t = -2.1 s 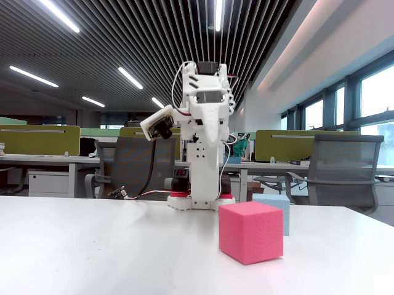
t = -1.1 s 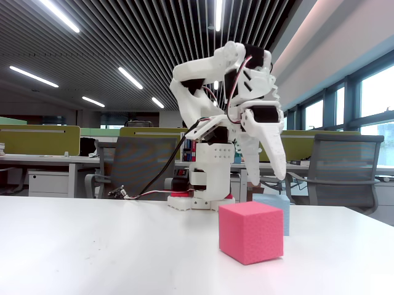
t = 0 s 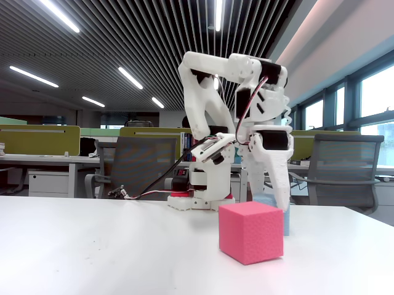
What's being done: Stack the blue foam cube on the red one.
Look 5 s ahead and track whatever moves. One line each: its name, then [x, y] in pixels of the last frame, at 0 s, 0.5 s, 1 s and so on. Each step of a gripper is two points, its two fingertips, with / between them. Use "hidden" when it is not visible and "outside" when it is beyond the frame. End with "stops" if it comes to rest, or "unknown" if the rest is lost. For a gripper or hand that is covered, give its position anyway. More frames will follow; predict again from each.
blue foam cube: [271, 214] [271, 215] [268, 203] [271, 137] [257, 110] [236, 150] [236, 178] [237, 187] stops
white robot gripper: [284, 210]/[259, 206] [278, 211]/[259, 207] [273, 201]/[258, 196] [274, 127]/[261, 133] [254, 96]/[251, 109] [230, 142]/[237, 148] [230, 173]/[237, 175] [232, 184]/[238, 184] [231, 159]/[237, 169] [236, 96]/[240, 128] [226, 103]/[230, 133]

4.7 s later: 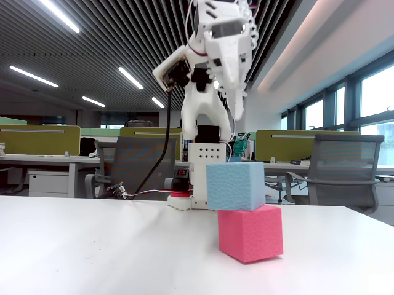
white robot gripper: [233, 84]/[238, 119] [221, 115]/[224, 142] [212, 143]/[213, 161] [211, 157]/[212, 168] [210, 167]/[211, 174] [210, 165]/[211, 174] stops

